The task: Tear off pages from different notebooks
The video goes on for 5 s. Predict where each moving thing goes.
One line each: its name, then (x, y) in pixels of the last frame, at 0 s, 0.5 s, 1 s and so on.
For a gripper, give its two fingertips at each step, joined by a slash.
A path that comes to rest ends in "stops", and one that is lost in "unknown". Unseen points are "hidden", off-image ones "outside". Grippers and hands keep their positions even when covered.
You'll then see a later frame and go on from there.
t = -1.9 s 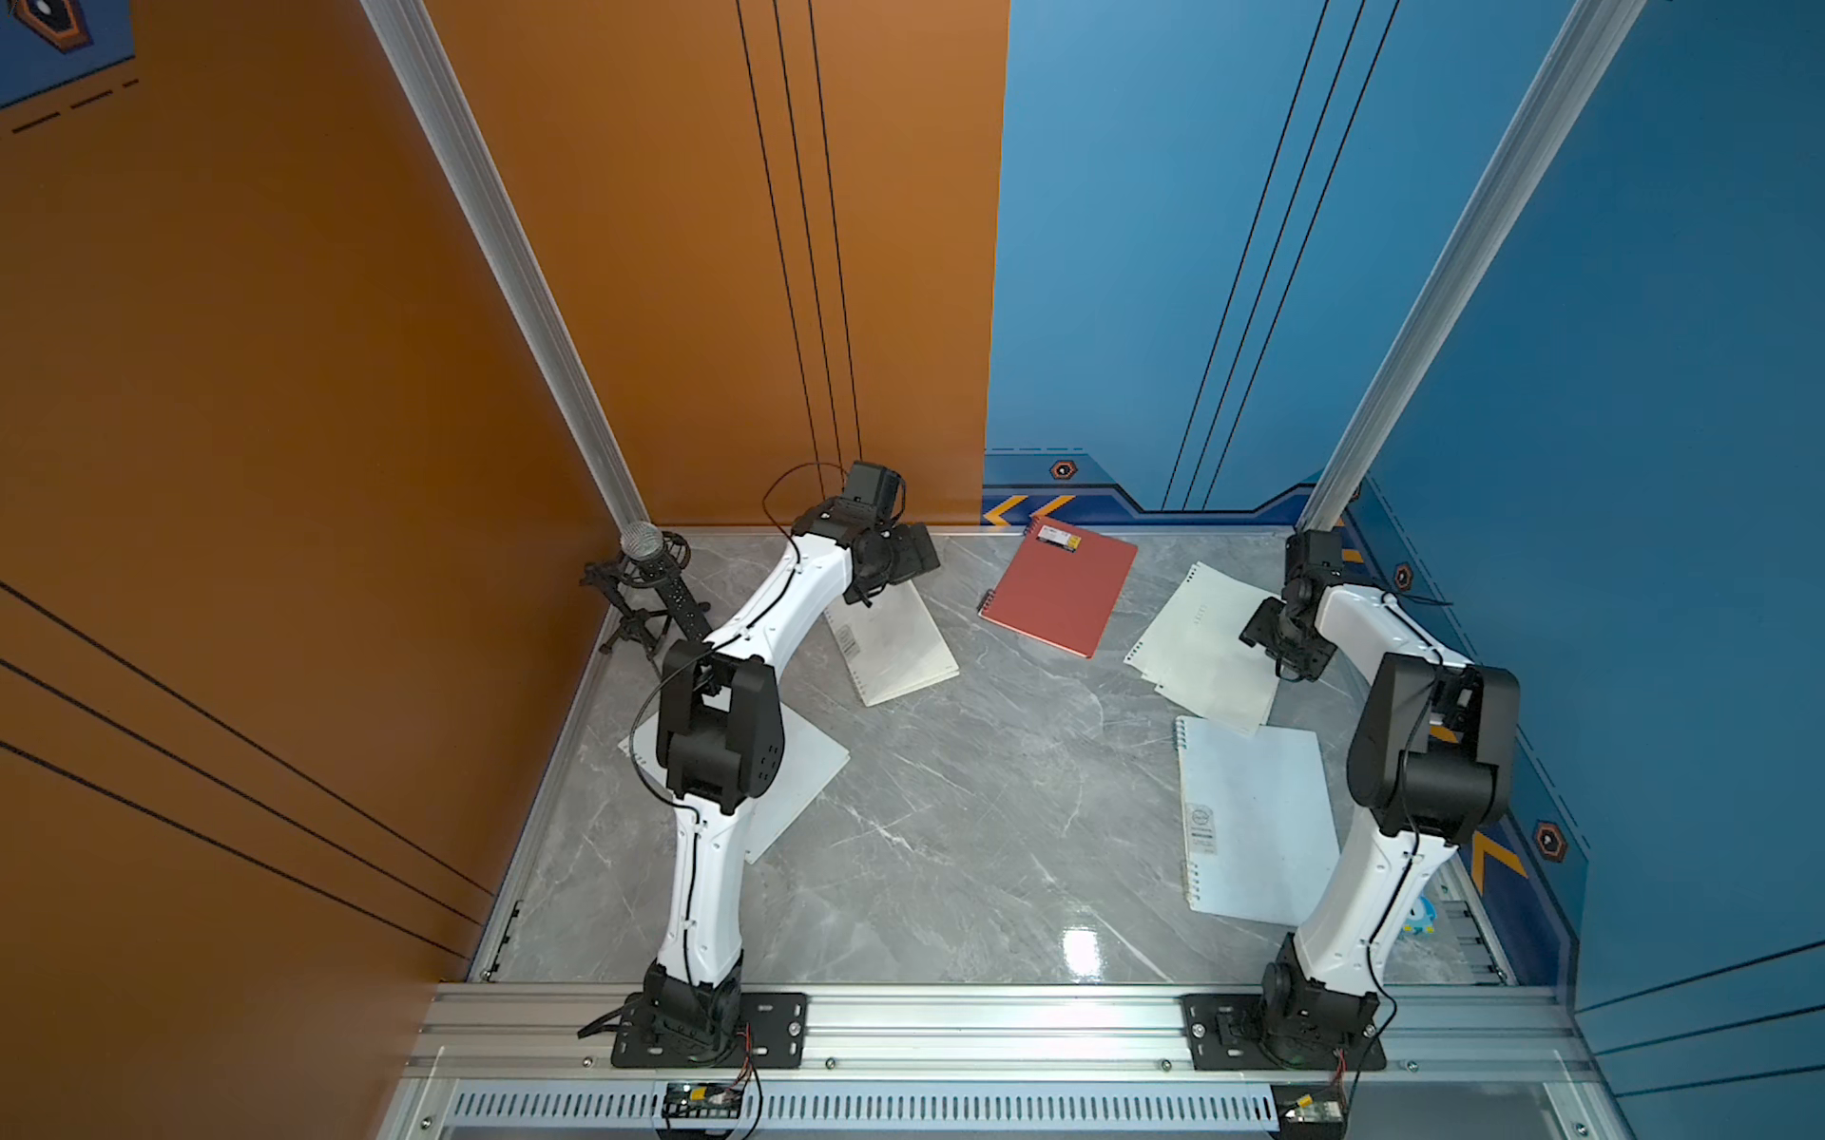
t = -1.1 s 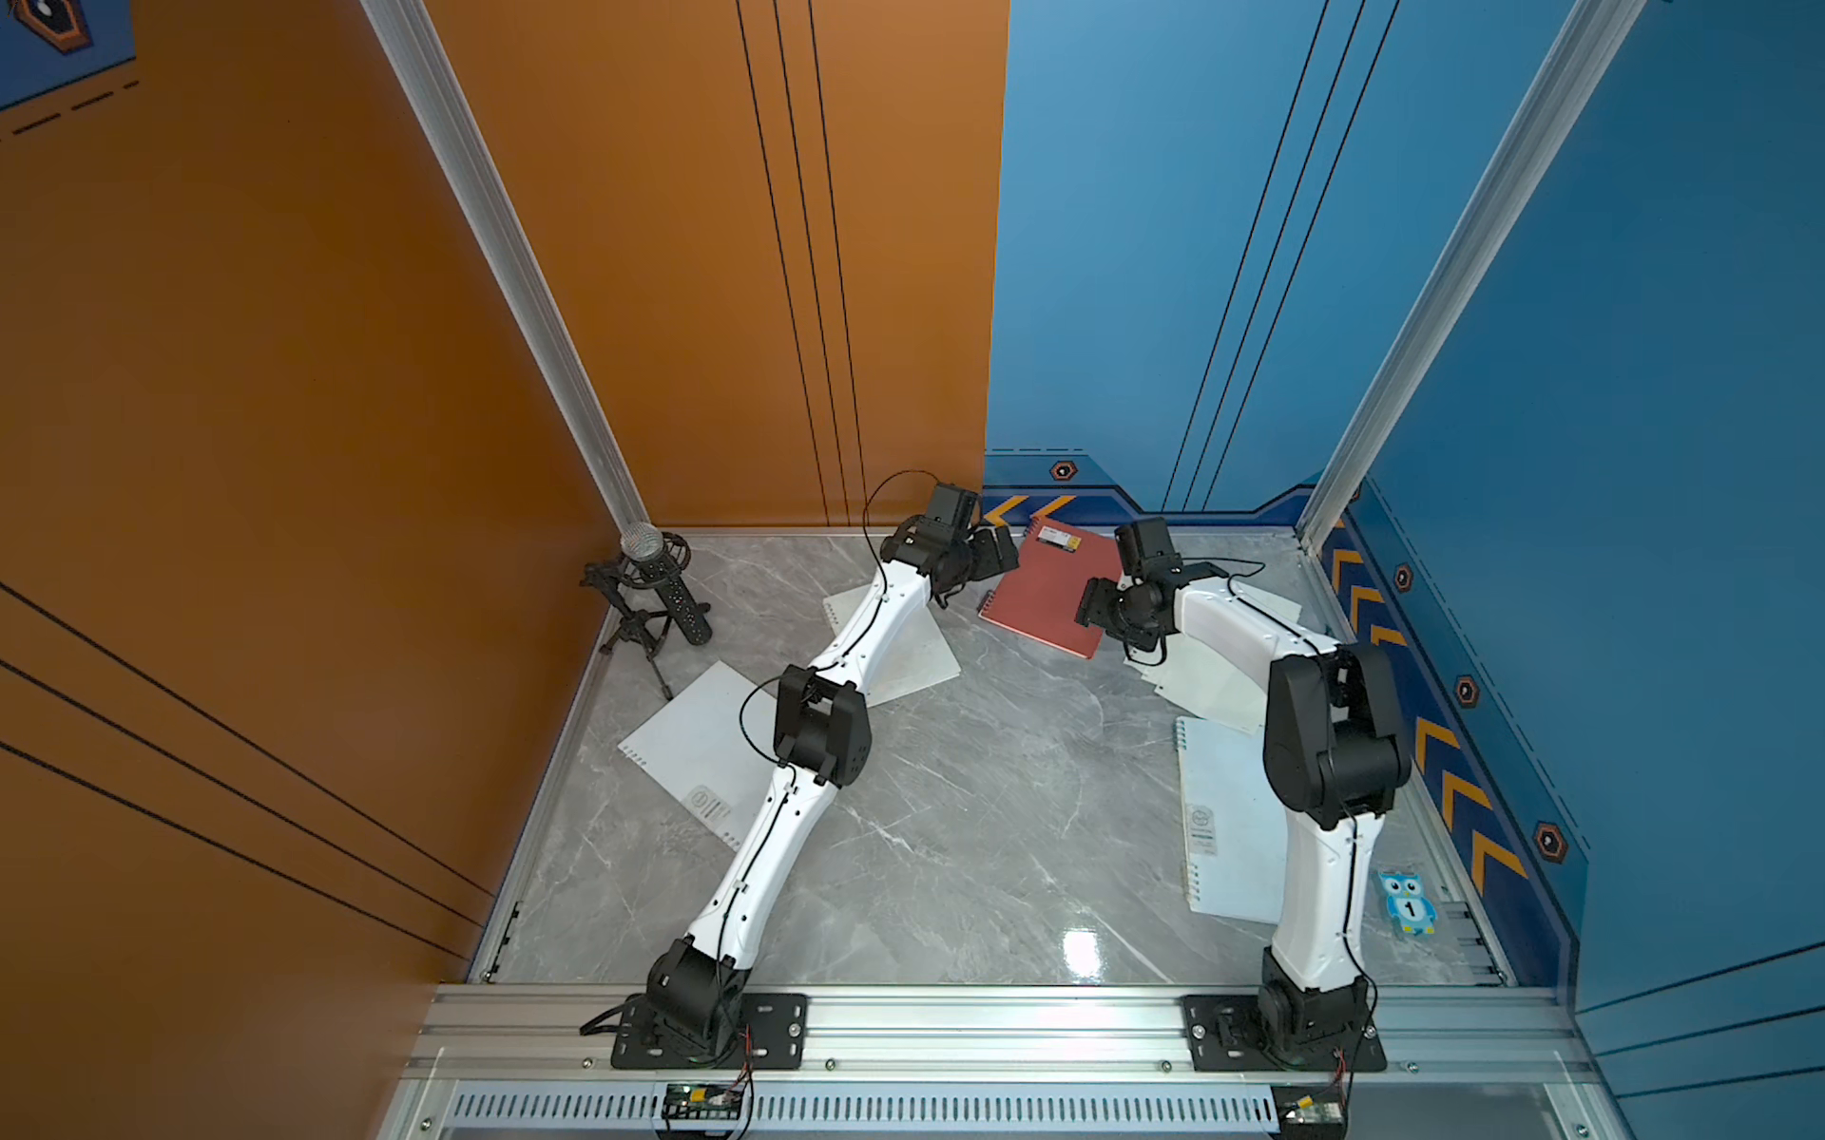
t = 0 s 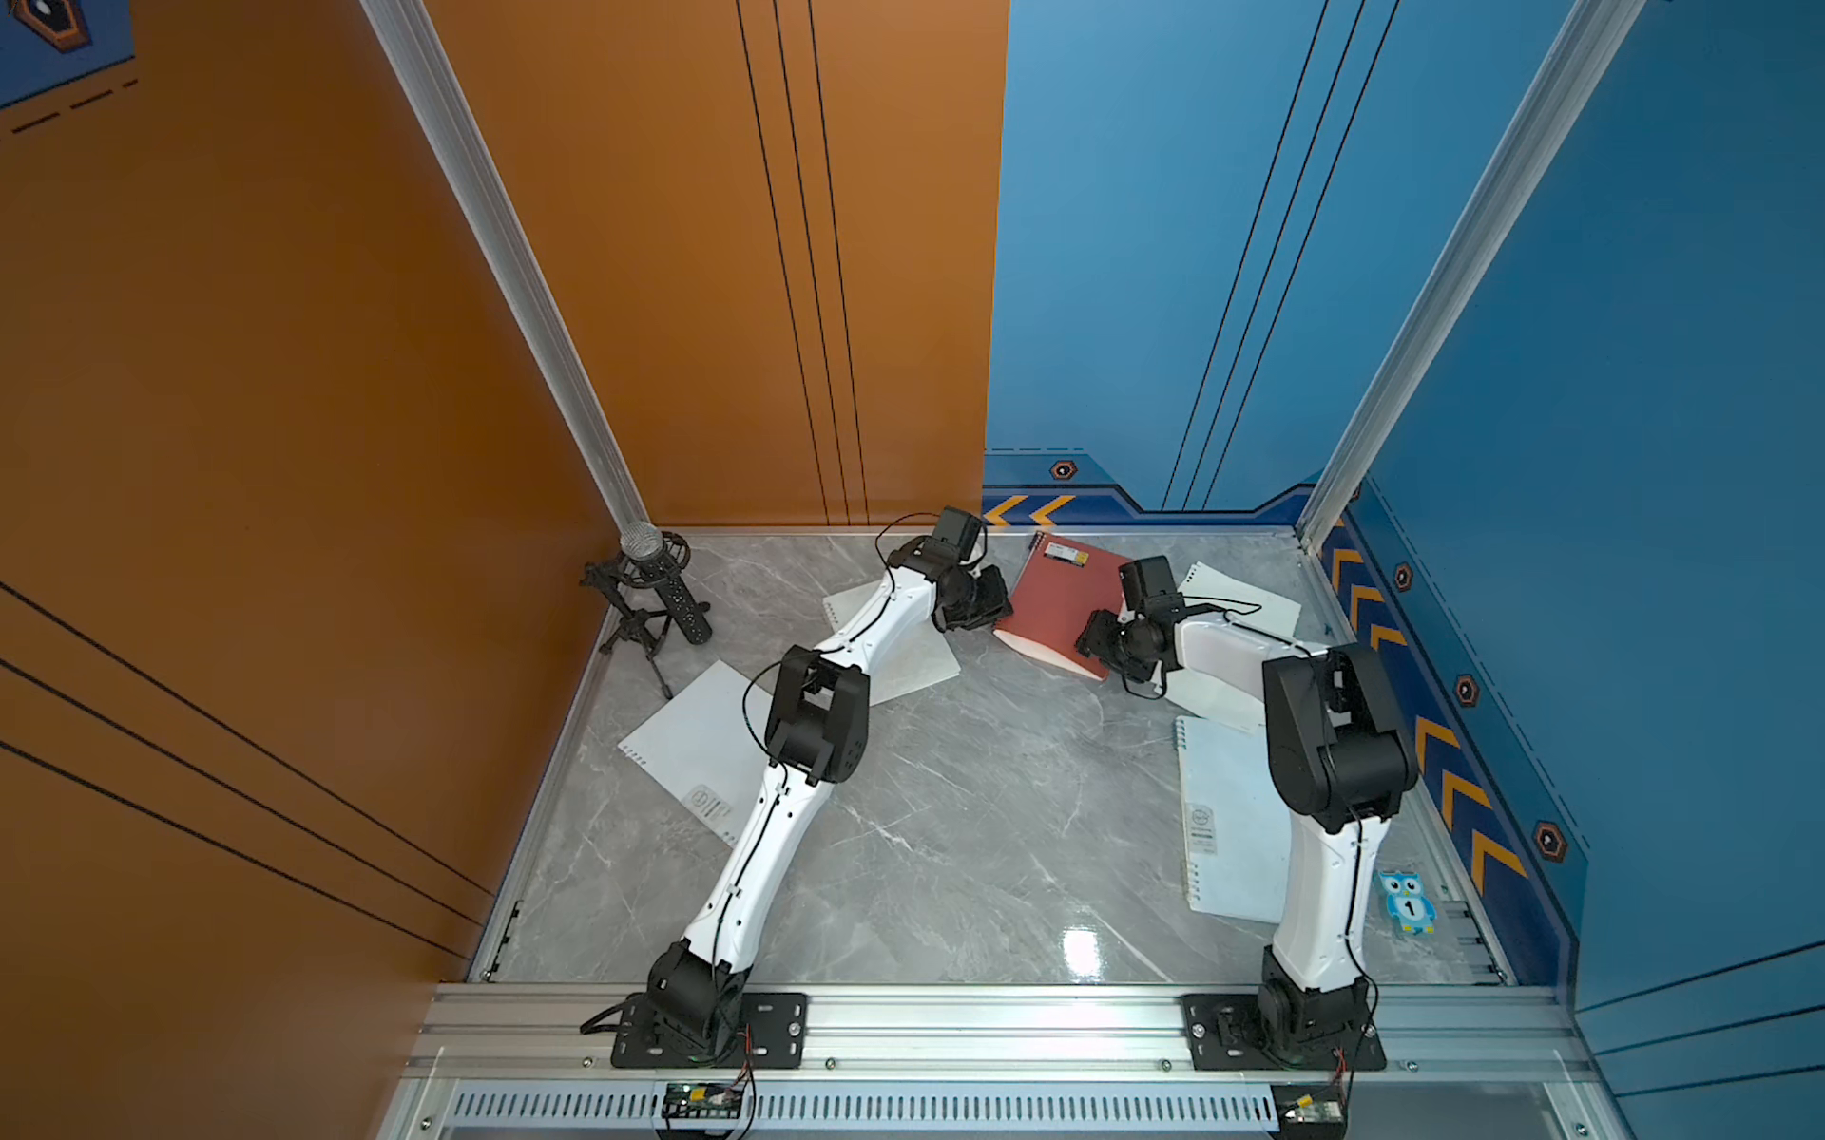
red spiral notebook: (1064, 604) (1049, 693) (1035, 727) (1032, 727) (1017, 721) (998, 710) stops
robot's left gripper: (1003, 617)/(1016, 611) (991, 743)/(1018, 738) (952, 761)/(1010, 749) (945, 751)/(1004, 736) (955, 750)/(1012, 731) (921, 731)/(975, 703) (866, 655)/(916, 617) (884, 639)/(923, 596) (914, 610)/(945, 567) (932, 601)/(949, 576) (946, 621)/(963, 596)
robot's right gripper: (1075, 643)/(1108, 660) (1075, 710)/(1114, 727) (1077, 734)/(1117, 750) (1067, 733)/(1105, 748) (1051, 713)/(1084, 729) (1005, 658)/(1026, 681) (921, 629)/(943, 647) (939, 622)/(960, 641) (926, 603)/(943, 622) (937, 617)/(946, 632) (941, 615)/(950, 633)

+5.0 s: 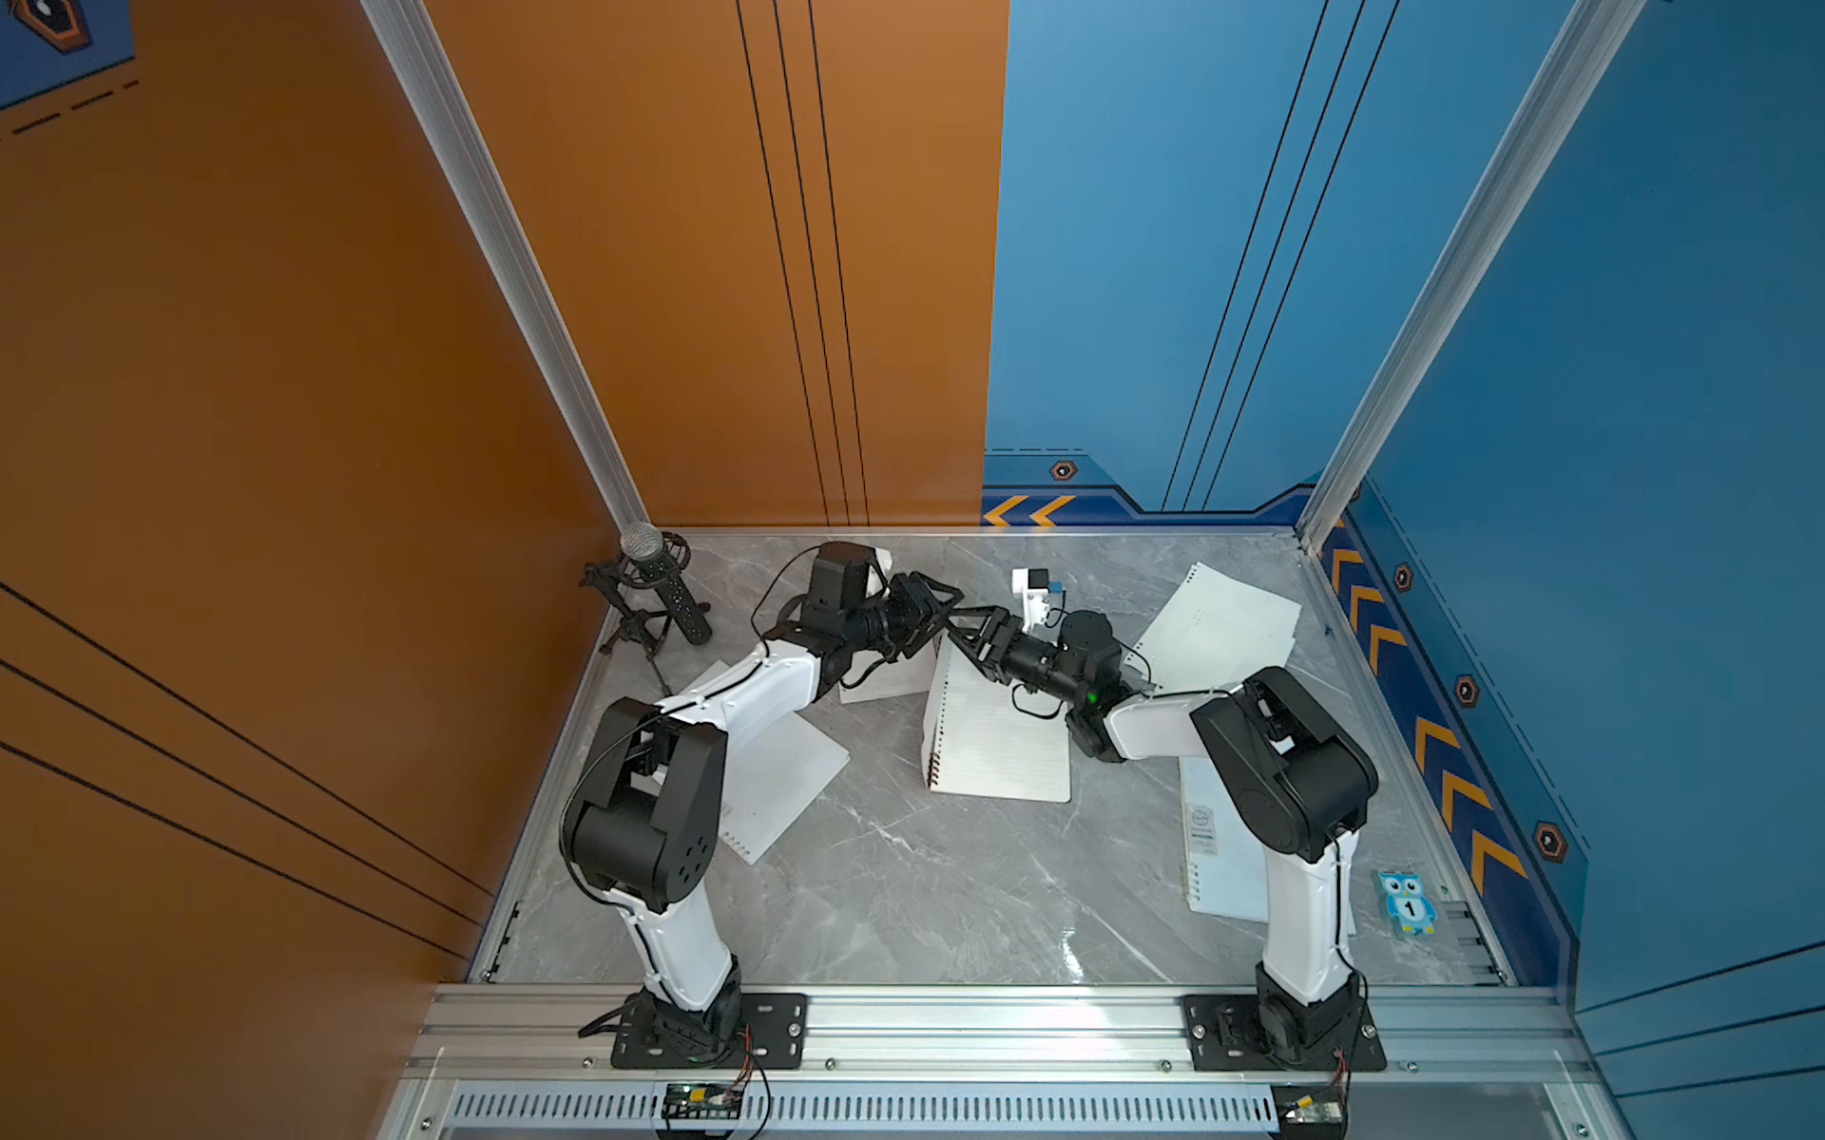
robot's right gripper: (941, 614)/(950, 632) (946, 623)/(956, 641) (953, 626)/(963, 645) (955, 603)/(963, 624) (942, 591)/(948, 606) (949, 605)/(957, 621) (955, 604)/(963, 628) (934, 605)/(939, 616) (912, 614)/(917, 620) (920, 629)/(932, 634) (950, 653)/(964, 661)

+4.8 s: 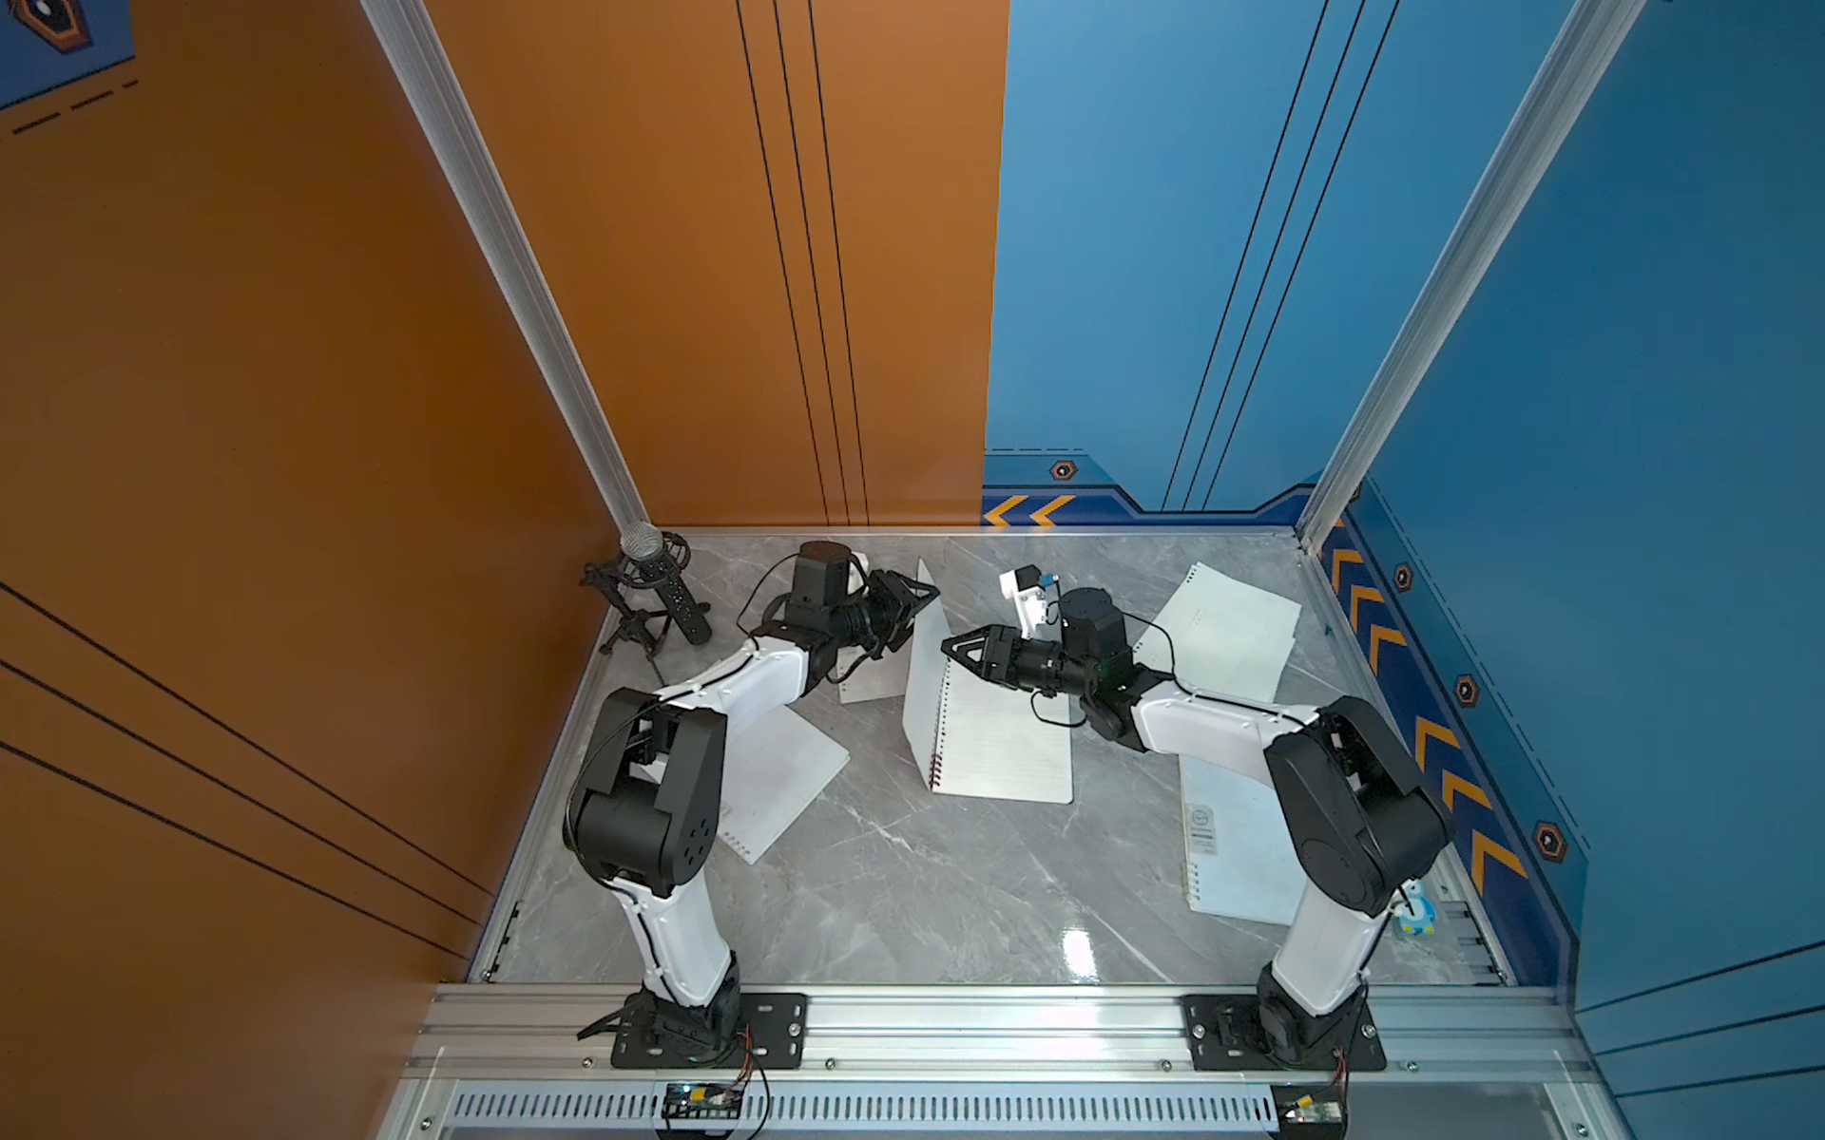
robot's left gripper: (927, 614)/(938, 591) (948, 622)/(959, 600) (950, 633)/(966, 603) (953, 634)/(969, 604) (961, 643)/(979, 615) (963, 645)/(980, 617) (967, 645)/(984, 618) (968, 646)/(985, 618) (969, 650)/(986, 622) stops
robot's right gripper: (944, 646)/(957, 652) (960, 667)/(975, 678) (973, 668)/(987, 682) (965, 648)/(980, 659) (958, 664)/(975, 673) (964, 680)/(988, 691) (960, 678)/(989, 687) (952, 685)/(982, 693) (952, 690)/(984, 697) (956, 686)/(989, 694) (985, 680)/(1019, 692)

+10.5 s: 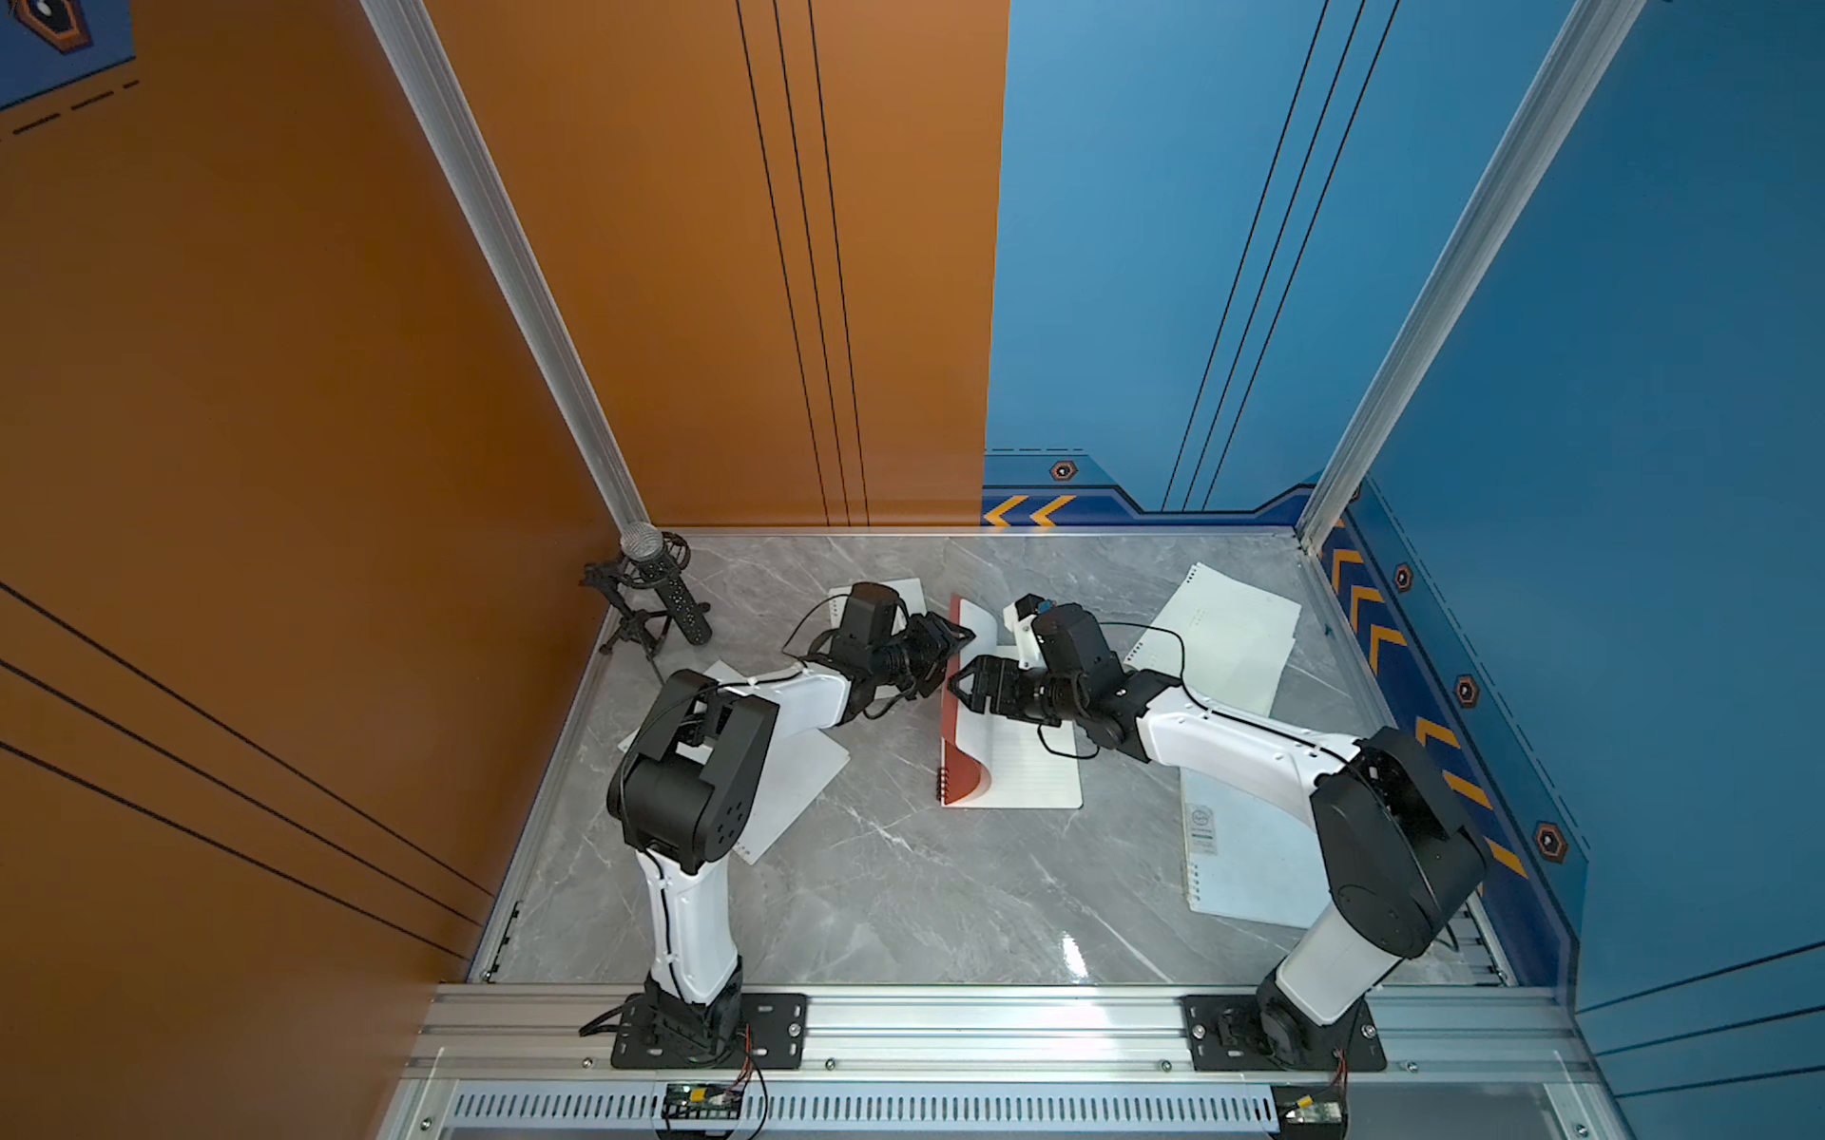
cream notebook page: (978, 701) (981, 701) (981, 707) (981, 707) (983, 708) (995, 718) (997, 720) (1000, 723) (1001, 726) (969, 732) (1021, 726)
robot's left gripper: (957, 664)/(974, 635) (956, 668)/(975, 636) (954, 667)/(973, 634) (956, 661)/(970, 638) (954, 667)/(973, 634) (954, 660)/(968, 638) (956, 657)/(966, 641) (954, 653)/(959, 644) (922, 639)/(922, 637) (908, 641)/(908, 640) (896, 644)/(896, 643)
robot's right gripper: (949, 685)/(993, 694) (971, 703)/(1017, 713) (981, 717)/(1024, 731) (967, 695)/(1010, 706) (971, 707)/(1019, 716) (991, 725)/(1037, 739) (984, 707)/(1013, 725) (996, 714)/(1017, 726) (1032, 694)/(1033, 694) (962, 720)/(963, 720) (1032, 670)/(1054, 670)

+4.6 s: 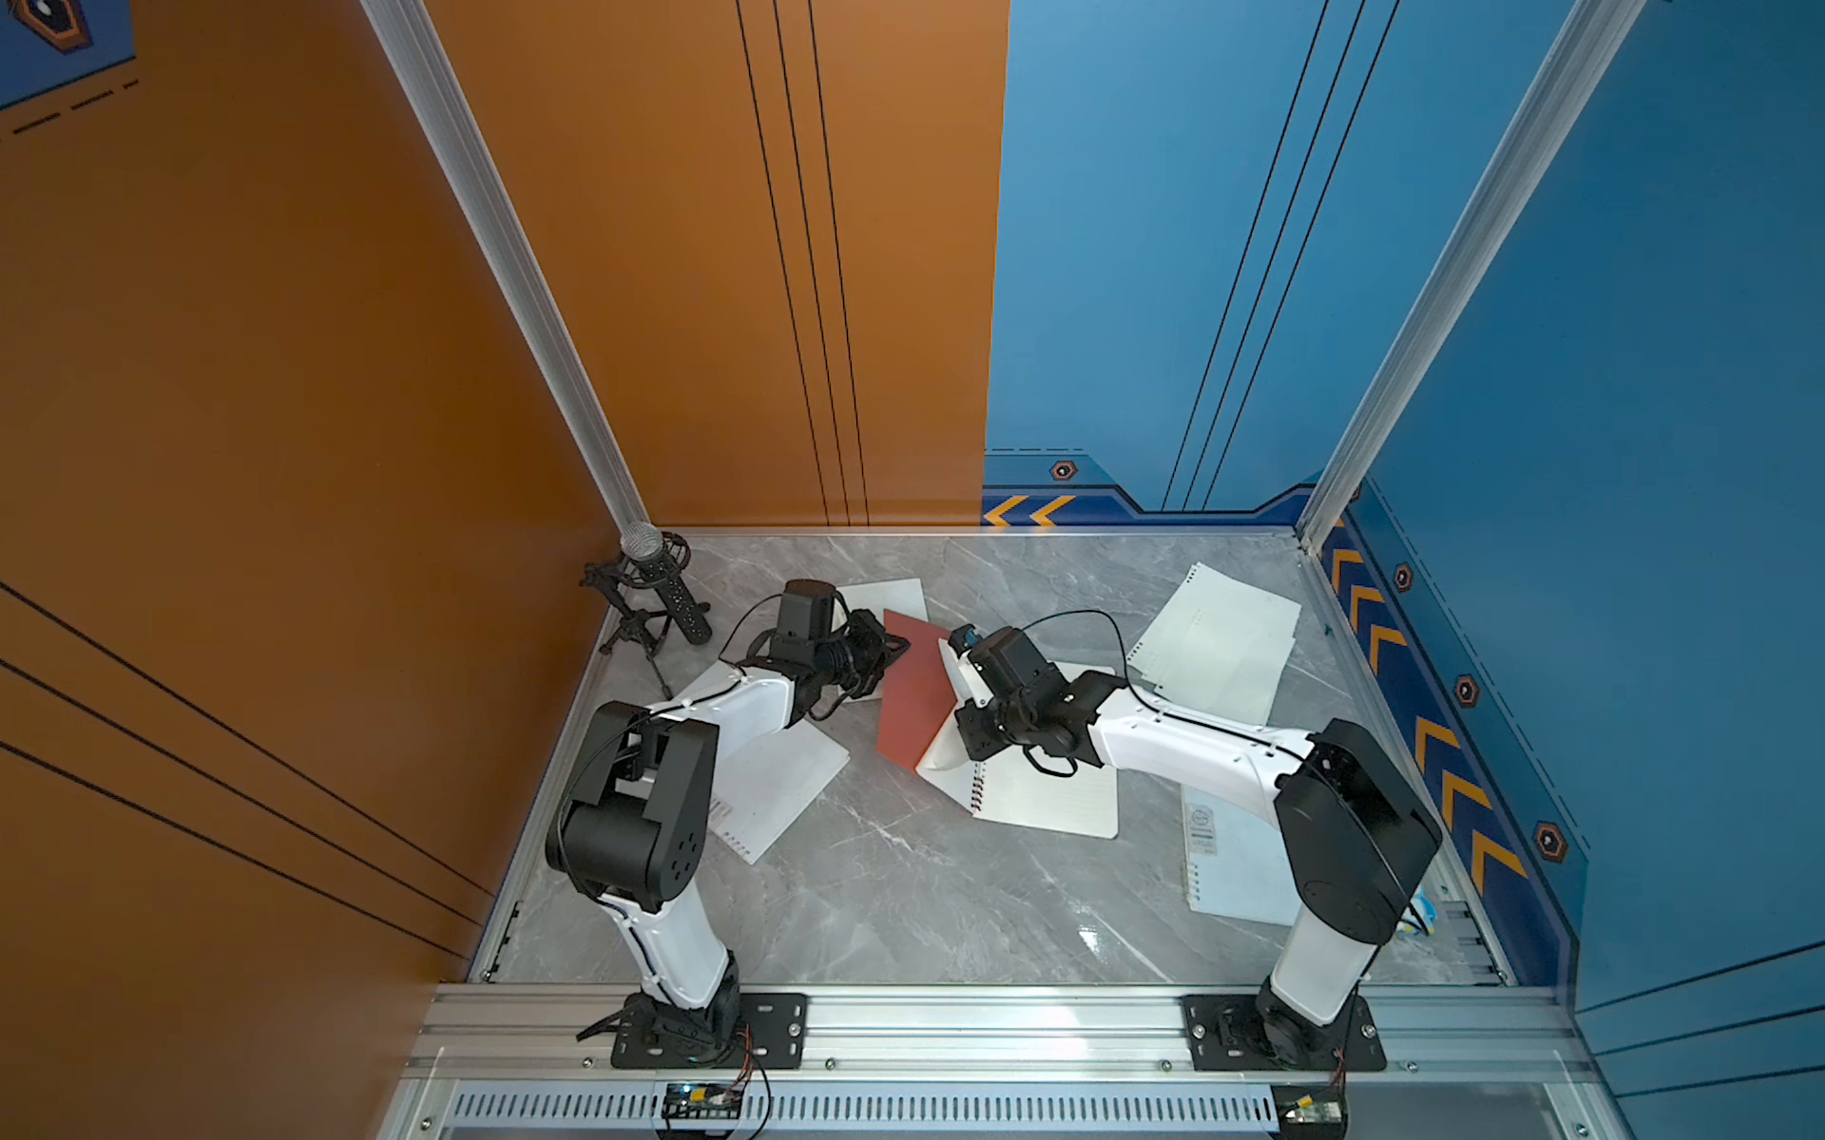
red spiral notebook: (998, 732) (991, 723) (989, 721) (987, 724) (992, 732) (992, 711) (992, 690) (998, 685) (1007, 687) (1031, 688) (1039, 689)
cream notebook page: (964, 732) (1030, 725) (1034, 719) (998, 708) (990, 776) (979, 797) (974, 791) (1051, 722) (1158, 630) (1189, 636) (1205, 641)
robot's left gripper: (907, 644)/(907, 643) (896, 644)/(896, 643) (898, 640)/(899, 639) (898, 640)/(899, 639) (897, 650)/(897, 649) (892, 652)/(892, 651) (885, 643)/(885, 641) (884, 634)/(885, 632) (904, 613)/(917, 595) (1020, 593)/(1057, 559) (889, 633)/(938, 596)
robot's right gripper: (966, 719)/(967, 719) (1039, 669)/(1064, 672) (1047, 665)/(1058, 672) (977, 662)/(978, 662) (940, 732)/(940, 732) (960, 788)/(961, 787) (955, 821)/(956, 821) (1050, 753)/(1050, 752) (1173, 571)/(1174, 571) (1249, 588)/(1273, 596) (1239, 598)/(1312, 620)

